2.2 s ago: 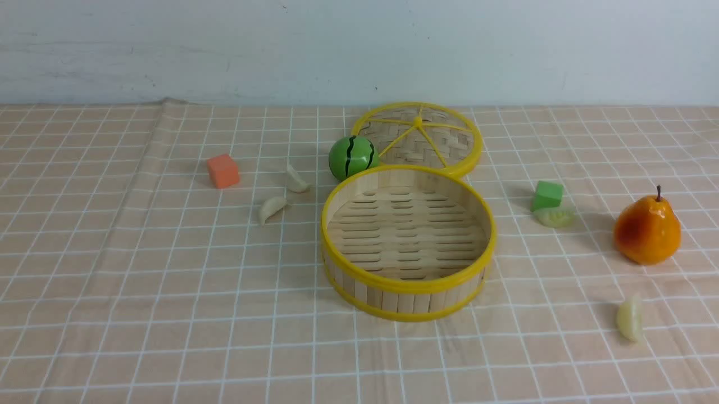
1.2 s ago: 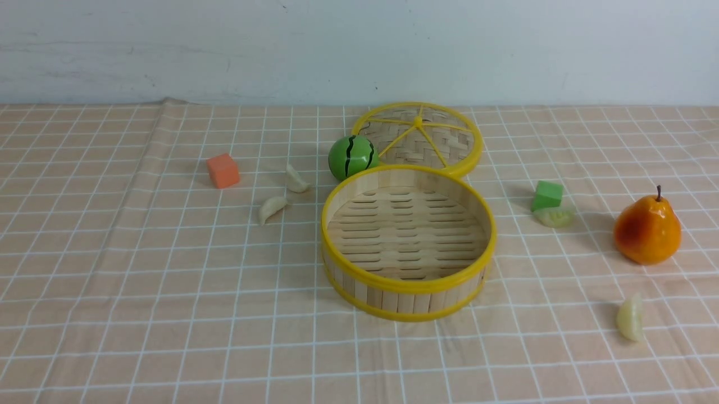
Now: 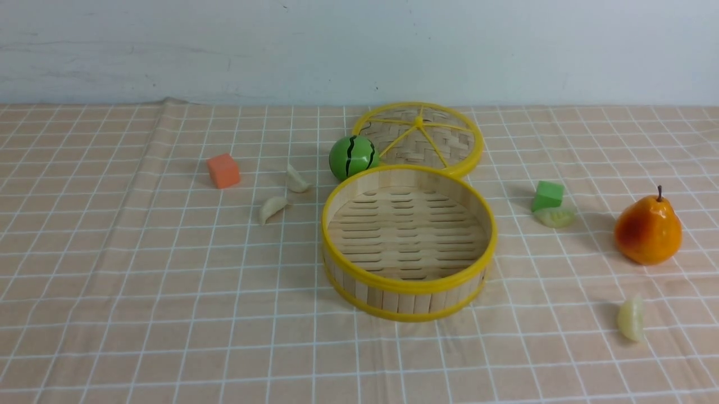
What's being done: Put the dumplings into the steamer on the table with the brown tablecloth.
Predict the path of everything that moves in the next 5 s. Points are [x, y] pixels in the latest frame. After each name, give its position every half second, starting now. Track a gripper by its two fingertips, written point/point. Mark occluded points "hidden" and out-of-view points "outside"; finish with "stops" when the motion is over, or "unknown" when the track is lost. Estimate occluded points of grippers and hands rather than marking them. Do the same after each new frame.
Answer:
white dumpling: [297, 180] [297, 180] [297, 180] [297, 180] [297, 178] [302, 178] [357, 210] [368, 213] stops
white dumpling: [273, 209] [273, 209] [273, 209] [273, 209] [273, 209] [273, 209] hidden hidden [273, 209] [271, 207] [315, 205]
robot's left gripper: outside [98, 154]/[98, 154] [251, 164]/[251, 164] [274, 184]/[307, 177] [292, 183]/[313, 178] [287, 136]/[305, 133] [372, 201]/[390, 205] [356, 122]/[394, 130] [251, 166]/[284, 173] [263, 205]/[282, 211] [318, 149]/[335, 149]
robot's right gripper: outside outside [682, 345]/[683, 345] [677, 338]/[679, 338] [671, 334]/[673, 334] [668, 335]/[670, 335] [660, 332]/[662, 332] [654, 334]/[657, 334] [627, 328]/[629, 328] [616, 324]/[619, 324] [612, 326]/[615, 327]

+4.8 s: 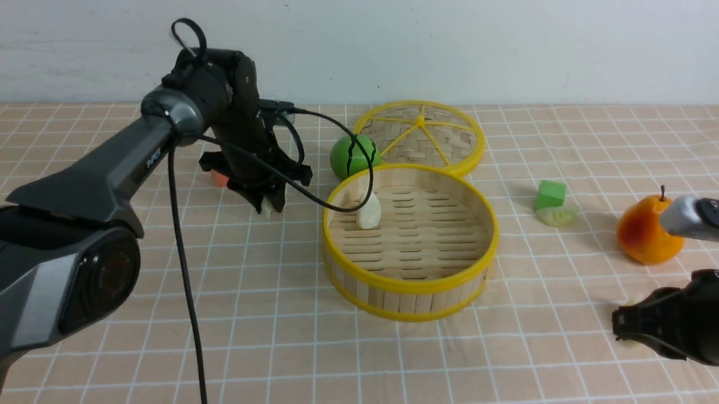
white dumpling: [267, 204] [386, 205] [370, 254] stops
pale green dumpling: [555, 217] [555, 217] [555, 217] [555, 217] [555, 217] [554, 217] [553, 217] [550, 221] [542, 233] [539, 238] hidden
orange pear: [648, 230] [648, 230] [648, 230] [648, 230] [648, 230] [653, 229] [660, 227] stops
robot's left gripper: [268, 202]/[284, 204] [386, 198]/[405, 202] [369, 251]/[388, 257] [351, 221]/[389, 235] outside outside outside outside outside outside outside
robot's right gripper: [613, 325]/[616, 325] [609, 335]/[612, 335] [604, 342]/[608, 342] [595, 353]/[599, 353] [576, 251]/[610, 252] [541, 210]/[578, 217] [540, 208]/[573, 216] [529, 208]/[558, 211] [515, 196]/[518, 196] [527, 214]/[548, 208] [519, 247]/[542, 223]

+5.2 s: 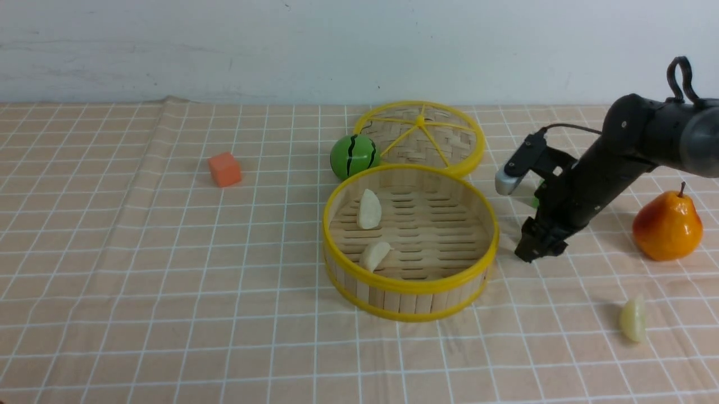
pale green dumpling: [631, 319] [631, 319] [631, 319] [631, 319] [631, 319] hidden hidden hidden [417, 243] stops
robot's right gripper: [520, 257]/[536, 234] [531, 242]/[537, 230] [413, 188]/[425, 181] [409, 171]/[439, 162] [621, 294]/[665, 288] [618, 334]/[649, 330] [554, 242]/[575, 235] [411, 254]/[429, 248] [431, 179]/[473, 161] outside [682, 389]/[682, 389]

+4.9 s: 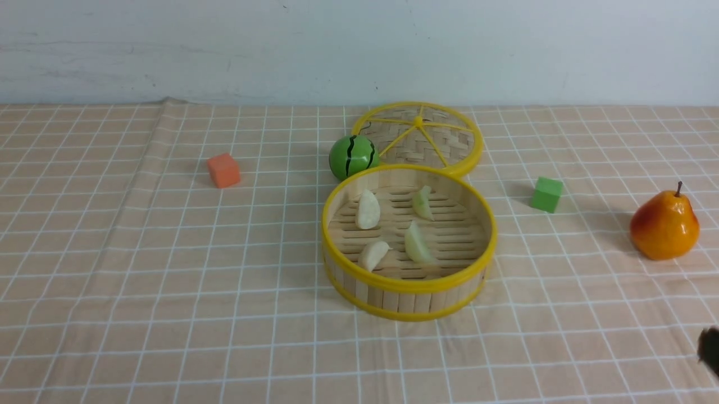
robot's left gripper: outside outside outside outside outside outside outside/[21, 390] outside stops
robot's right gripper: [708, 334]/[709, 334] outside outside outside outside outside outside stops

